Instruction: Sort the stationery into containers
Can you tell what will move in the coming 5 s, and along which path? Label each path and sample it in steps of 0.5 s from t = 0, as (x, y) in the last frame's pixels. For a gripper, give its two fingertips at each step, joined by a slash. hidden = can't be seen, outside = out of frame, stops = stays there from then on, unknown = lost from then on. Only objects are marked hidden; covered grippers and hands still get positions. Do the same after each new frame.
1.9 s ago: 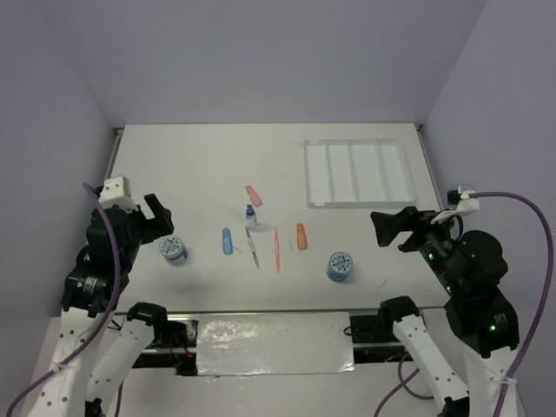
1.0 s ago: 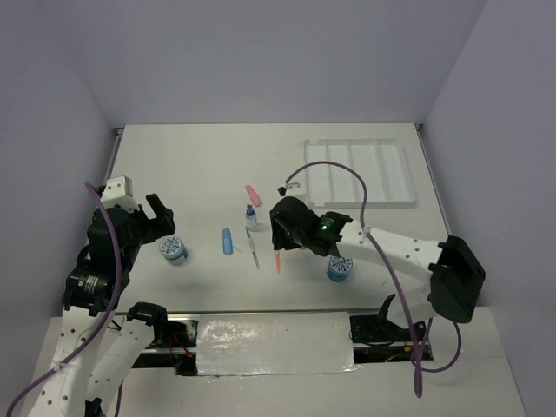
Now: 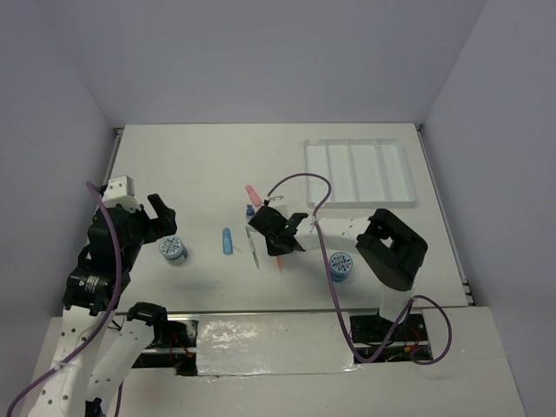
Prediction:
orange pen: (278, 250) (279, 251) (293, 215) (314, 215) (327, 219) (325, 222) (321, 223) (311, 231) (285, 247) (260, 258) (261, 246)
clear pen cap: (237, 249) (237, 249) (237, 249) hidden hidden hidden hidden hidden hidden (248, 206) (253, 210)
robot's left gripper: (141, 217)/(172, 210) (146, 217)/(177, 211) (189, 233)/(212, 218) (228, 250)/(249, 234) (232, 251)/(244, 239) (230, 255)/(241, 243) (232, 253)/(238, 247) (233, 258)/(235, 256) (241, 210)/(244, 209) (247, 208)/(249, 208) (252, 209)/(254, 209)
robot's right gripper: (275, 250)/(278, 249) (276, 249)/(277, 249) (294, 214)/(295, 214) (324, 216)/(325, 216) (328, 218)/(329, 218) (326, 222)/(327, 222) (320, 223)/(321, 223) (316, 225)/(317, 225) (280, 257)/(281, 257) (259, 258)/(260, 257) (260, 248)/(261, 248)

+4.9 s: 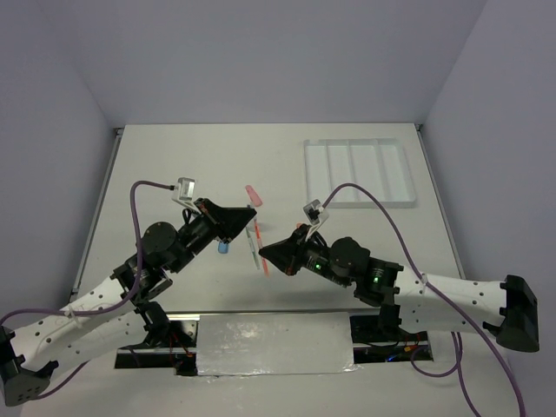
orange pen: (261, 247) (261, 245) (261, 240) (263, 235) (260, 226) (256, 226) (256, 230) (260, 229) (260, 229) (260, 230) (259, 225)
robot's left gripper: (252, 209)/(254, 209) (253, 209)/(254, 209) (255, 210)/(257, 210) (256, 207)/(258, 207) (259, 212)/(266, 216) (258, 217)/(259, 218) (262, 228)/(263, 229) (248, 204)/(265, 224) (242, 189)/(259, 203) (257, 199)/(262, 203) (259, 197)/(261, 199)
robot's right gripper: (260, 249)/(261, 249) (260, 246)/(261, 246) (261, 239)/(261, 239) (262, 231)/(262, 231) (260, 226)/(260, 226) (256, 227)/(257, 226) (246, 242)/(246, 241) (248, 239)/(249, 237) (248, 240)/(249, 239) (248, 242)/(249, 240) (248, 234)/(249, 233)

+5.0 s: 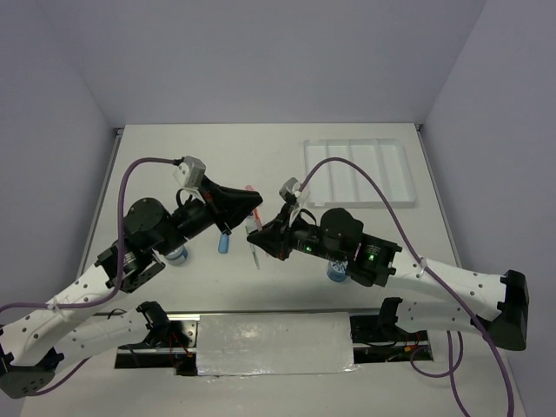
orange pen: (259, 225) (259, 217) (263, 220) (279, 195) (312, 162) (319, 168) (322, 179) hidden (322, 179) stops
clear pen cap: hidden hidden hidden (262, 184) hidden hidden hidden hidden (322, 165) stops
robot's left gripper: (259, 196)/(261, 198) (256, 189)/(257, 191) (253, 190)/(255, 191) (207, 168)/(239, 168) (165, 220)/(200, 217) (170, 238)/(203, 239) (182, 242)/(215, 244) (223, 255)/(252, 252) (244, 255)/(265, 249) (241, 251)/(255, 247) (245, 251)/(246, 250)
robot's right gripper: (248, 234)/(249, 233) (250, 225)/(251, 223) (249, 228)/(250, 226) (258, 214)/(260, 213) (308, 169)/(309, 169) (318, 180)/(320, 180) (310, 176)/(327, 177) (297, 211)/(316, 208) (312, 224)/(331, 222) (311, 230)/(329, 228) (308, 231)/(325, 228)

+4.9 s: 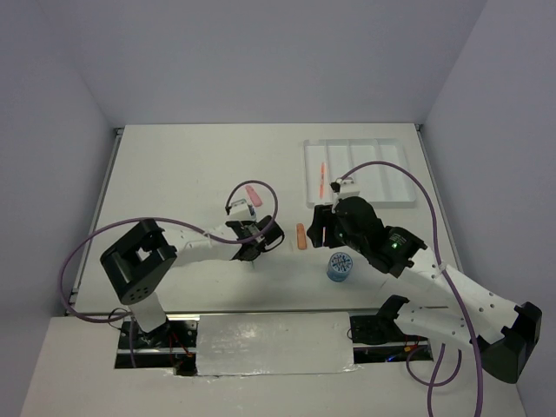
green pen: (251, 248) (238, 249) (200, 246) (196, 251) (199, 252) (242, 258) (261, 254) (262, 252) (261, 252) stops
clear pen cap: (290, 246) (290, 246) hidden hidden hidden (284, 206) (277, 209) (275, 209) (274, 211) (271, 213) (269, 215)
robot's left gripper: (247, 249)/(248, 248) (236, 250)/(237, 250) (200, 245)/(202, 246) (195, 252)/(197, 252) (197, 253)/(199, 253) (242, 260)/(243, 260) (263, 253)/(264, 254) (261, 252)/(262, 253) stops
robot's right gripper: (308, 232)/(326, 229) (298, 239)/(310, 237) (284, 249)/(294, 247) (283, 246)/(292, 244) (289, 244)/(289, 244) (284, 208)/(284, 208) (276, 208)/(276, 208) (277, 207)/(277, 207) (274, 210)/(274, 210) stops

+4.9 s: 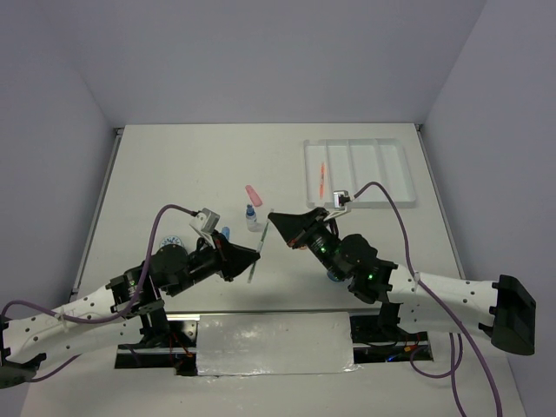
clear pen cap: (270, 215) (266, 217) (262, 217) (262, 220) (265, 220) (266, 221) (263, 224) (262, 227) hidden hidden hidden
robot's left gripper: (257, 252)/(258, 253) (257, 251)/(258, 252) (253, 246)/(254, 246) (250, 245)/(252, 246) (258, 248)/(259, 249) (260, 243)/(263, 247) (271, 247)/(272, 250) (270, 252)/(271, 255) (272, 256)/(273, 259) (271, 248)/(272, 251) (264, 249)/(265, 252)
robot's right gripper: (271, 213)/(271, 213) (267, 215)/(267, 215) (262, 217)/(262, 217) (260, 218)/(261, 218) (255, 232)/(260, 228) (257, 232)/(258, 231) (254, 239)/(255, 238) (251, 239)/(259, 226) (256, 228)/(256, 227) (256, 223)/(256, 222) (254, 223)/(255, 222)

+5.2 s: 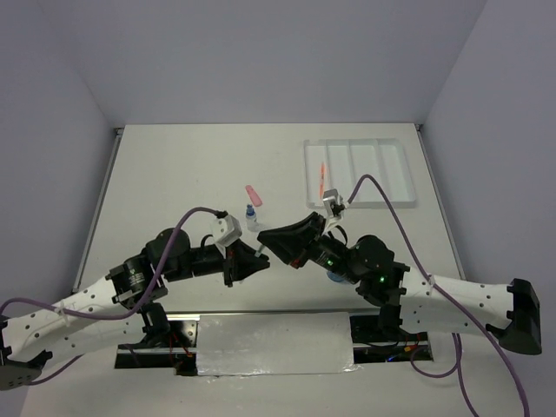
green pen: (255, 258) (258, 254) (283, 200) (314, 180) (319, 178) (314, 180) hidden (307, 179) hidden hidden (307, 179)
clear pen cap: hidden (266, 230) (287, 182) hidden (320, 163) hidden hidden (306, 164) hidden hidden (306, 164)
orange correction tape: hidden hidden (301, 236) (301, 236) (301, 236) (301, 236) (301, 236) (302, 231) (304, 218) (306, 205) (329, 179)
robot's left gripper: (268, 258)/(269, 261) (272, 255)/(273, 258) (243, 232)/(268, 246) (179, 242)/(211, 245) (173, 245)/(203, 251) (175, 247)/(205, 253) (172, 246)/(201, 252) stops
robot's right gripper: (258, 235)/(259, 233) (253, 244)/(255, 241) (290, 179)/(291, 179) (317, 177)/(318, 177) (320, 160)/(321, 160) (313, 168)/(324, 168) (296, 174)/(316, 172) (292, 237)/(313, 232) (298, 236)/(304, 235) (302, 206)/(309, 206) (333, 162)/(339, 161)

